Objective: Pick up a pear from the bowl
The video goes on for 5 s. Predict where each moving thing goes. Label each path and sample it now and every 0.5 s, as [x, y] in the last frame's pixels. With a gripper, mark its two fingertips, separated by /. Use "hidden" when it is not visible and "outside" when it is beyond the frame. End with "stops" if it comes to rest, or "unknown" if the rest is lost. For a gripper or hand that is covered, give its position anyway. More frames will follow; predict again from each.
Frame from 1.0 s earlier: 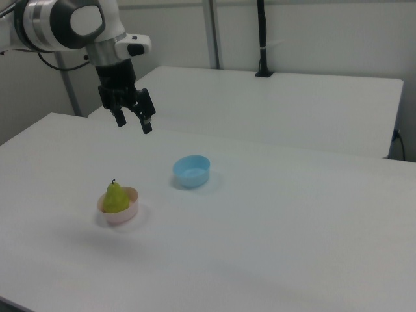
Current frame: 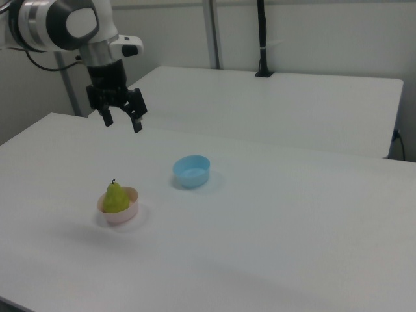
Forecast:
green pear: [116, 200] [116, 200] [116, 200] [116, 200] [116, 200] [116, 198] [116, 195] [116, 189] [113, 162] [150, 178] [187, 193]
gripper: [139, 131]/[113, 126] [116, 136]/[89, 132] [114, 164]/[87, 161] [121, 186]/[95, 182] [122, 197]/[96, 194] [127, 204]/[103, 202] [125, 207]/[105, 204] [124, 196]/[105, 194] [119, 168]/[100, 166] [155, 163]/[134, 161] [197, 198]/[176, 194]

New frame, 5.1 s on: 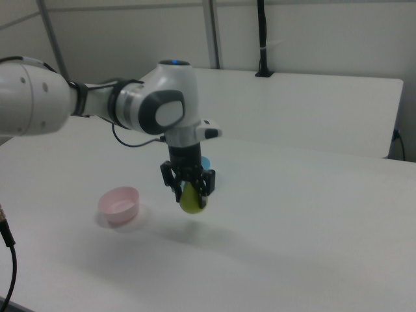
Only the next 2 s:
green pear: [193, 196] [197, 206] [200, 216] [203, 226] [203, 226]
gripper: [202, 205]/[181, 201] [209, 225]/[188, 219] [216, 223]/[188, 216] [198, 174]/[169, 169] [146, 141]/[122, 136]

